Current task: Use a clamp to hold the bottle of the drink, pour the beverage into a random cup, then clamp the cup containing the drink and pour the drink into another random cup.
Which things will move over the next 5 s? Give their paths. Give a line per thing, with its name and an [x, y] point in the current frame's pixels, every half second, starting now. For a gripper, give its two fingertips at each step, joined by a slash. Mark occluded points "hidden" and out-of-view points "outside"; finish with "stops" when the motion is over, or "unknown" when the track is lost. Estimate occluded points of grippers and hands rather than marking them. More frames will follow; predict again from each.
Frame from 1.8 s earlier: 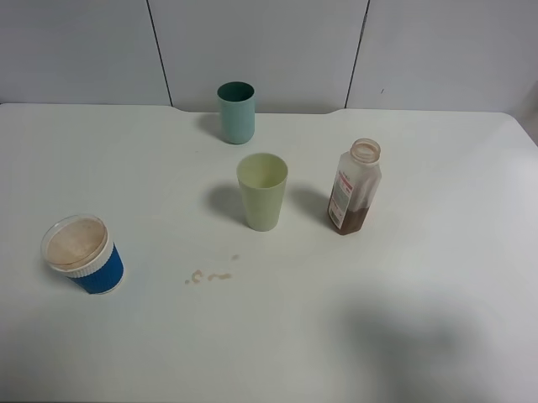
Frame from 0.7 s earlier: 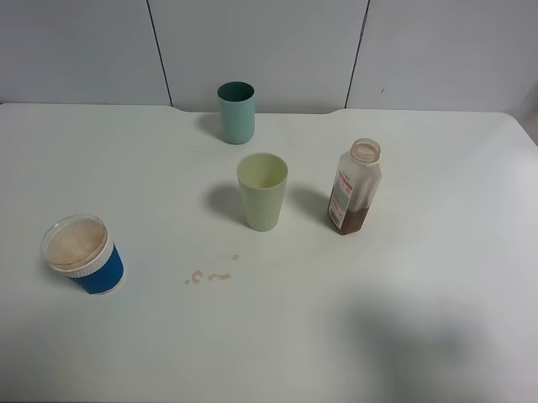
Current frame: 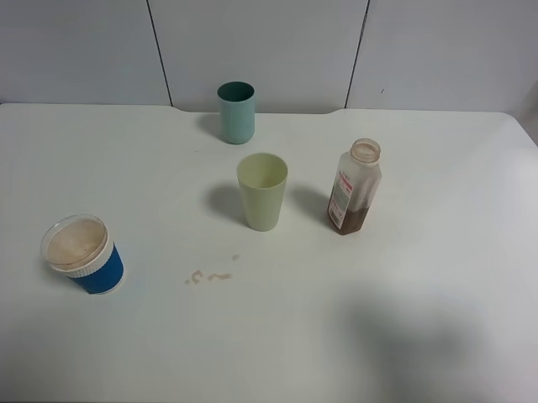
black robot gripper: outside outside outside outside [462, 206]/[518, 165] [414, 205]/[475, 161] [383, 218]/[444, 176] [358, 238]/[416, 198] [357, 234]/[416, 197] [353, 233]/[413, 199] [343, 228]/[401, 199]

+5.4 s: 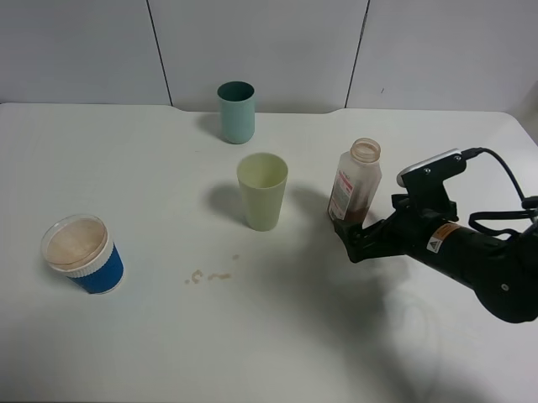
clear plastic drink bottle: [354, 188] [354, 188] [353, 185] [353, 181] [357, 170] [366, 153] [379, 136] [380, 129] [377, 125] [361, 95] [354, 85]
black robot gripper: [335, 221]/[393, 196] [318, 207]/[381, 191] [321, 197]/[371, 191] [330, 192]/[368, 191] [335, 183]/[372, 180] [344, 169]/[382, 164] [355, 154]/[395, 148] [357, 148]/[396, 141] [355, 144]/[394, 136] [339, 115]/[378, 106] [333, 106]/[372, 96]

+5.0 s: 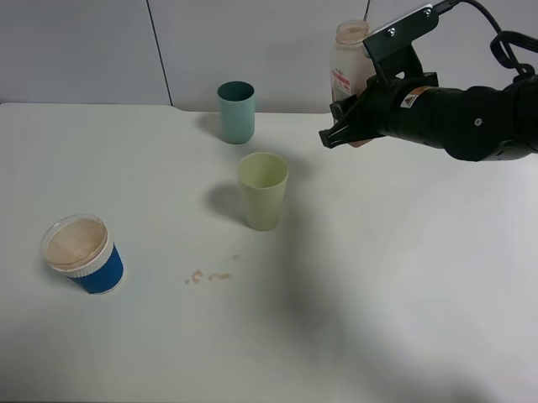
clear plastic drink bottle: [354, 84] [353, 83] [352, 83] [348, 88] [333, 89] [336, 109] [338, 119] [332, 105] [324, 128] stops
black robot gripper: [332, 105]/[372, 96] [331, 105]/[370, 95] [330, 105]/[370, 94] [329, 112]/[366, 96] [320, 116]/[351, 91] [326, 133]/[350, 103] [332, 141]/[348, 105] [332, 128]/[341, 89] [327, 149]/[331, 109] [329, 148]/[329, 109] [329, 147]/[327, 107]

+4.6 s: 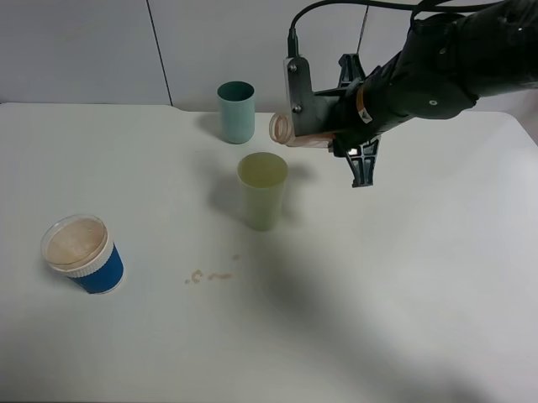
clear plastic drink bottle: [323, 128] [322, 127] [318, 125] [314, 124] [310, 122] [308, 120] [307, 119] stops
black robot gripper: [329, 148]/[328, 108] [329, 147]/[326, 107] [326, 146]/[321, 106] [322, 144]/[316, 104] [319, 142]/[310, 103] [319, 140]/[307, 101] [319, 138]/[306, 100] [319, 137]/[305, 99] [320, 137]/[305, 98] [322, 135]/[305, 98] [324, 133]/[305, 96]

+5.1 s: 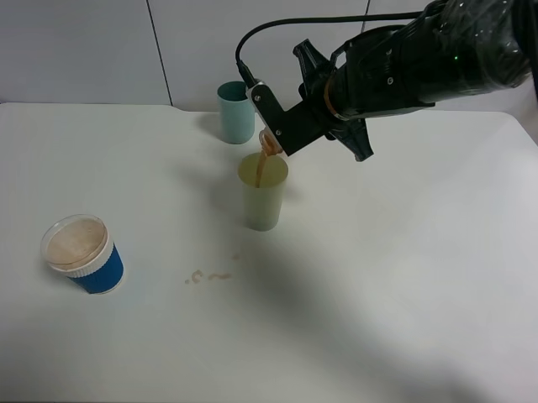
clear plastic drink bottle: [309, 115] [309, 113] [305, 111] [303, 108] [301, 103] [296, 98] [290, 95] [286, 94] [288, 94] [291, 97] [299, 100]
black robot gripper: [324, 133]/[305, 96] [325, 130]/[304, 95] [322, 127]/[299, 92] [321, 123]/[296, 91] [320, 116]/[292, 87] [316, 110]/[286, 83] [310, 107]/[280, 80] [306, 106]/[277, 79] [302, 111]/[284, 77] [295, 118]/[296, 80] [295, 121]/[312, 86]

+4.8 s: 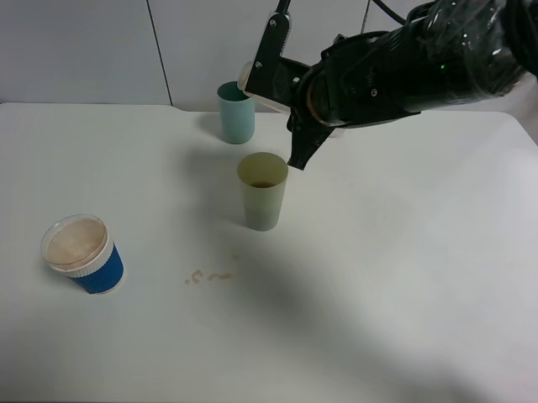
clear plastic drink bottle: [293, 98] [309, 103] [329, 124] [335, 135] [330, 132] [332, 126] [323, 128] [322, 131] [326, 131] [331, 127] [335, 127]
black robot gripper: [292, 123]/[303, 82] [300, 119]/[325, 93] [318, 139]/[347, 118] [323, 154]/[352, 134] [316, 153]/[347, 135] [316, 146]/[349, 133] [306, 147]/[341, 138] [304, 147]/[340, 142] [307, 145]/[343, 142] [312, 141]/[348, 138] [316, 141]/[351, 138]

